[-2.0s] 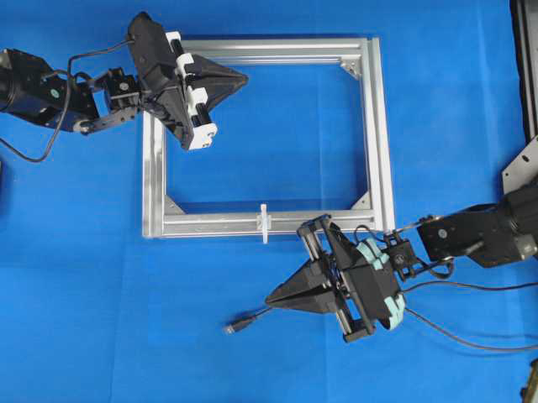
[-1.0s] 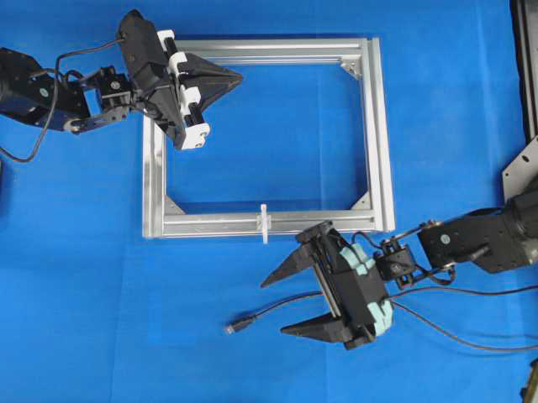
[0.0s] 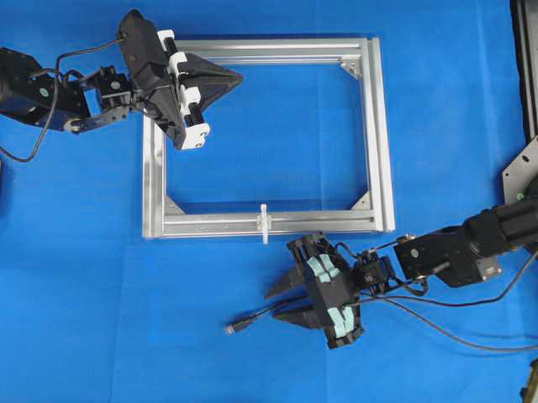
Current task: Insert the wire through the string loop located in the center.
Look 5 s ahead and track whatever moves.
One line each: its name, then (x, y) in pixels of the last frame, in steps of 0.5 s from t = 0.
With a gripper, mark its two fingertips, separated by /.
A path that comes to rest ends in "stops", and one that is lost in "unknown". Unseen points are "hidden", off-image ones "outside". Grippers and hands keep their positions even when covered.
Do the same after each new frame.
black wire with USB plug: (383, 302) (383, 301) (384, 300) (385, 296) (383, 296) (383, 296) (383, 296) (389, 296) (411, 284) (419, 263) (418, 234)
robot's right gripper: (272, 319)/(267, 302) (270, 311)/(269, 310) (275, 309)/(274, 308) (277, 308)/(277, 306) (275, 309)/(274, 307) (275, 309)/(274, 307) (275, 309)/(274, 307) (275, 309)/(275, 307) (322, 294)/(321, 293) (341, 276)/(340, 274) (326, 220)/(326, 218)

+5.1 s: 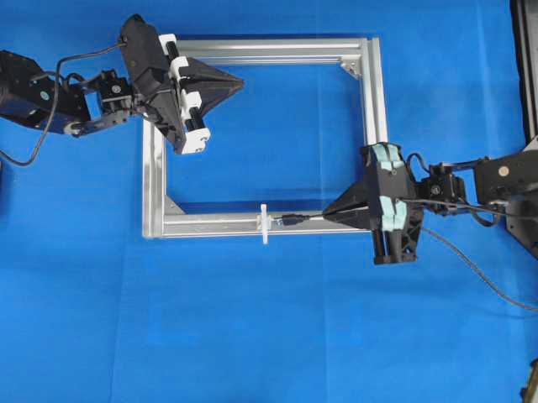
black wire with USB plug: (418, 228) (417, 226) (417, 226) (417, 226) (417, 227) (415, 228) (400, 236) (390, 241) stops
robot's left gripper: (239, 87)/(240, 91) (239, 90)/(240, 93) (239, 90)/(240, 93) (239, 90)/(240, 93) (239, 90)/(240, 93) (239, 90)/(241, 94) (239, 90)/(241, 94) (240, 91)/(241, 95) (242, 120)/(243, 124) (239, 204)/(239, 208) (238, 225)/(238, 229)
robot's right gripper: (325, 217)/(325, 216) (325, 214)/(325, 213) (325, 215)/(324, 213) (324, 215)/(324, 214) (324, 215)/(324, 214) (324, 216)/(324, 215) (292, 220)/(292, 219) (272, 222)/(272, 221) stops

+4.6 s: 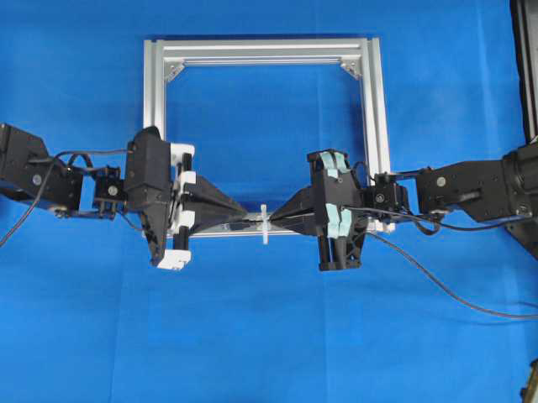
black wire with USB plug: (388, 243) (388, 243) (388, 243) (388, 243) (388, 243) (388, 243) (388, 243) (388, 243) (388, 243) (385, 244) (361, 258)
robot's left gripper: (238, 215)/(238, 219) (238, 225)/(238, 229) (243, 210)/(238, 266) (243, 208)/(239, 263) (240, 204)/(238, 257) (240, 204)/(238, 257) (240, 205)/(238, 257) (241, 205)/(239, 257) (241, 226)/(241, 234) (241, 226)/(240, 234) (200, 227)/(200, 235)
robot's right gripper: (272, 222)/(272, 220) (272, 222)/(272, 220) (272, 222)/(272, 220) (272, 222)/(272, 220) (272, 222)/(272, 221) (272, 223)/(272, 221) (272, 223)/(272, 221) (272, 223)/(272, 221) (272, 224)/(272, 222) (272, 245)/(272, 201) (290, 251)/(288, 195)

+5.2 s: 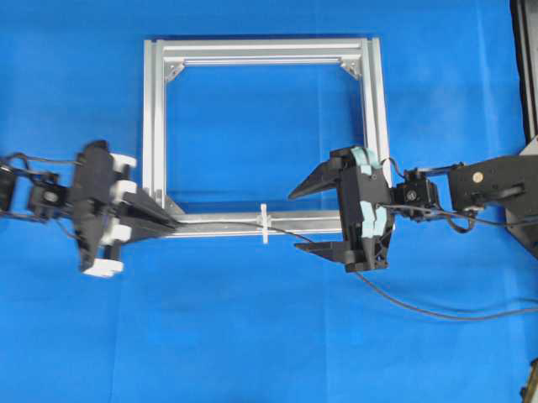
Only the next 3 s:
black wire with USB plug: (347, 265) (317, 273) (322, 273) stops
robot's left gripper: (169, 224)/(168, 232) (110, 217)/(108, 225) (112, 224)/(111, 232) (117, 205)/(111, 253) (120, 203)/(113, 256) (123, 198)/(112, 254) (123, 197)/(112, 253)

